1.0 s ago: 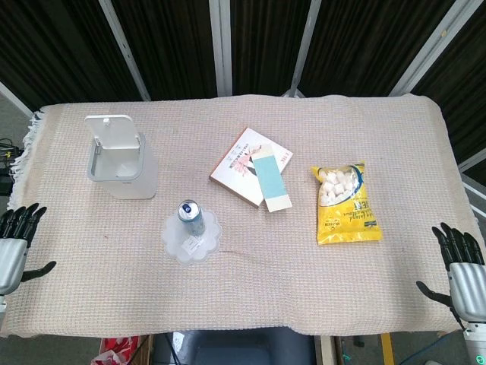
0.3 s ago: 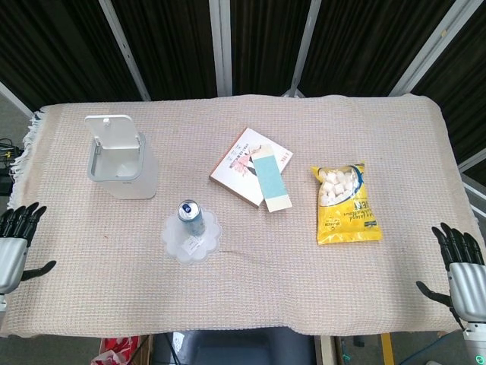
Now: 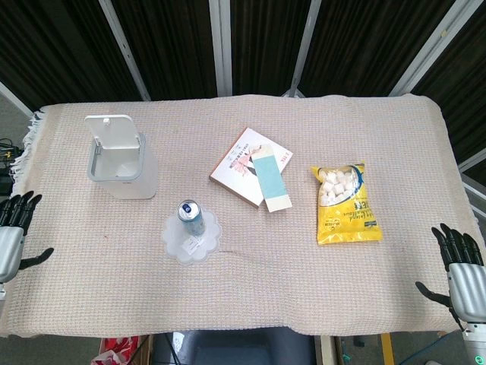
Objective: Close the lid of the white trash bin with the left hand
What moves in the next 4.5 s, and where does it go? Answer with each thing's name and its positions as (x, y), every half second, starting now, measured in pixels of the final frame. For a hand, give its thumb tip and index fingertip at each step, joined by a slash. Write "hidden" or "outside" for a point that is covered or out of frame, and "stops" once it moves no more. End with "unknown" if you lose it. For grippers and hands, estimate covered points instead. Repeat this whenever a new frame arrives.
white trash bin lid: (114, 132) (114, 132) (114, 132) (114, 132) (115, 133) (115, 138) (117, 151) (117, 155) stops
left robot hand: (53, 249)/(41, 195) (55, 187)/(49, 145) (71, 145)/(75, 111) (91, 127)/(95, 101) (102, 129)/(112, 117) (94, 138)/(106, 130) (94, 162)/(107, 154) (102, 170)/(114, 158) stops

